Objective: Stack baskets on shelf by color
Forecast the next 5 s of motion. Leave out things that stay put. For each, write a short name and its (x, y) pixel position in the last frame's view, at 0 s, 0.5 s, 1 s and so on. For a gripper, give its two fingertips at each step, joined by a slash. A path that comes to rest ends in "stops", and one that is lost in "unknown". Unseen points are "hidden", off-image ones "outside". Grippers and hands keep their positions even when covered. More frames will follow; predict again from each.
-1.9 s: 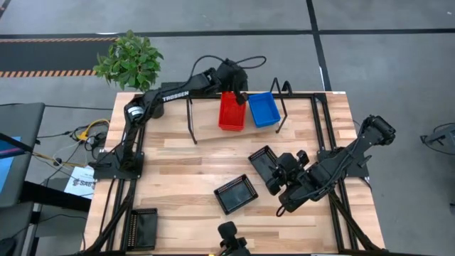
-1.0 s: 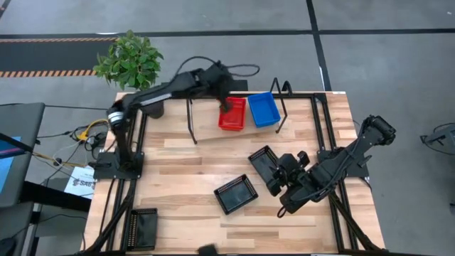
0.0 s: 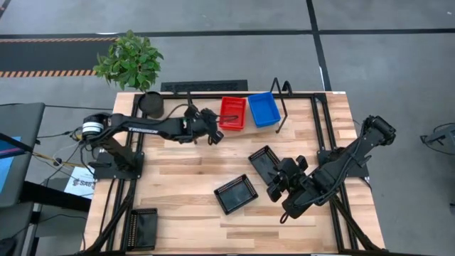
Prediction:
robot's left gripper: (214, 120)/(214, 120) (215, 120)/(215, 120) (218, 121)/(218, 121) (218, 131)/(218, 131) (227, 132)/(227, 132) (231, 133)/(231, 133) (226, 134)/(226, 134) (190, 126)/(190, 126) (178, 128)/(178, 128) (171, 125)/(171, 125) (177, 121)/(177, 121)

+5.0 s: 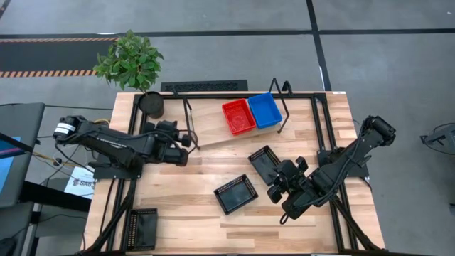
robot's left gripper: (177, 121)/(177, 121) (178, 118)/(178, 118) (185, 117)/(185, 117) (175, 108)/(175, 108) (179, 119)/(179, 119) (187, 115)/(187, 115) (189, 113)/(189, 113) (183, 112)/(183, 112) (172, 106)/(172, 106) stops
robot's right gripper: (268, 175)/(274, 169) (268, 175)/(273, 170) (268, 175)/(273, 170) (268, 175)/(273, 170) (268, 175)/(273, 170) (268, 176)/(273, 170) (267, 176)/(273, 171) (264, 168)/(269, 163) (234, 129)/(240, 124) (213, 122)/(218, 117) (212, 122)/(216, 117)

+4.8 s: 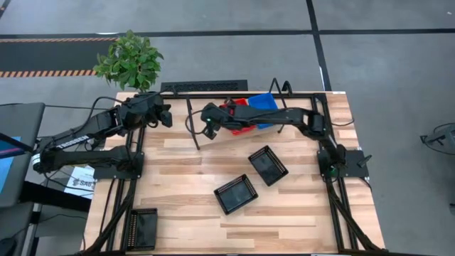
black basket: (142, 229) (142, 229) (142, 229) (142, 229) (142, 229) (142, 229) (142, 228) (149, 228) (176, 204) (203, 148) (211, 120)
robot's left gripper: (170, 105)/(170, 105) (170, 105)/(170, 105) (171, 106)/(171, 106) (176, 152)/(176, 152) (163, 194)/(163, 199) (147, 204)/(145, 217) (145, 204)/(143, 215) (145, 208)/(145, 209) (171, 187)/(171, 187) (198, 133)/(198, 133) (209, 88)/(209, 88)
robot's right gripper: (211, 120)/(216, 115) (214, 123)/(218, 118) (215, 119)/(219, 114) (235, 105)/(240, 98) (258, 110)/(263, 102) (252, 128)/(255, 120) (251, 136)/(254, 127) (254, 143)/(256, 135) (261, 147)/(263, 139) (265, 147)/(267, 140) (271, 141)/(274, 134)

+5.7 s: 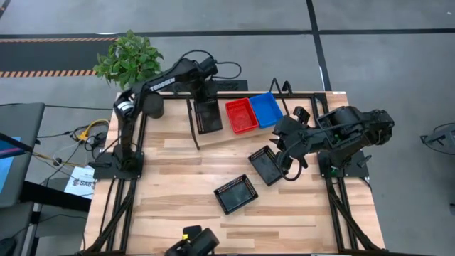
robot's left gripper: (204, 103)/(204, 103) (208, 105)/(208, 106) (209, 97)/(210, 102) (225, 136)/(223, 141) (223, 173)/(222, 179) (231, 176)/(231, 182) (237, 176)/(235, 182) (249, 186)/(244, 192) (254, 186)/(249, 191) stops
robot's right gripper: (271, 141)/(274, 134) (271, 141)/(274, 134) (271, 141)/(274, 134) (272, 147)/(275, 140) (275, 158)/(278, 150) (277, 163)/(280, 156) stops

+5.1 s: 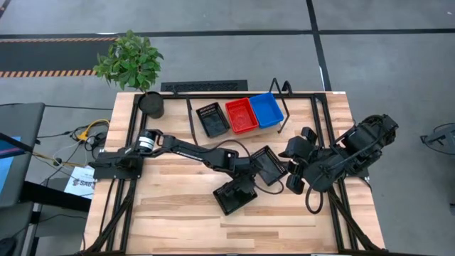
black basket: (235, 196) (233, 183) (230, 157) (214, 95) (214, 110) (213, 113) (213, 115) (213, 116) stops
robot's left gripper: (253, 183)/(248, 187) (246, 182)/(246, 183) (231, 141)/(231, 141) (205, 85)/(205, 85) (207, 97)/(207, 97) (204, 101)/(204, 101) (204, 102)/(204, 102) (204, 103)/(204, 104) (204, 100)/(206, 104) (203, 106)/(203, 106) (208, 107)/(208, 107)

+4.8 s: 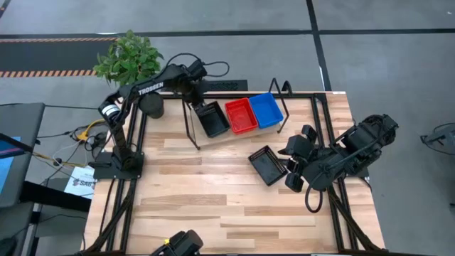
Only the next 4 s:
black basket: (268, 166) (268, 166) (268, 166) (268, 166) (266, 167) (261, 171) (261, 171) (260, 171) (256, 174)
robot's left gripper: (202, 107)/(202, 107) (224, 115)/(224, 115) (249, 146)/(249, 151) (250, 153)/(252, 160) (248, 161)/(249, 168) (244, 161)/(245, 168) (251, 148)/(253, 156) (250, 154)/(251, 160) (249, 160)/(250, 161)
robot's right gripper: (276, 160)/(279, 152) (274, 161)/(278, 155) (289, 166)/(295, 163) (299, 152)/(306, 151) (281, 157)/(286, 154) (272, 174)/(277, 170) (280, 176)/(285, 172) (285, 178)/(290, 175) (285, 179)/(291, 176)

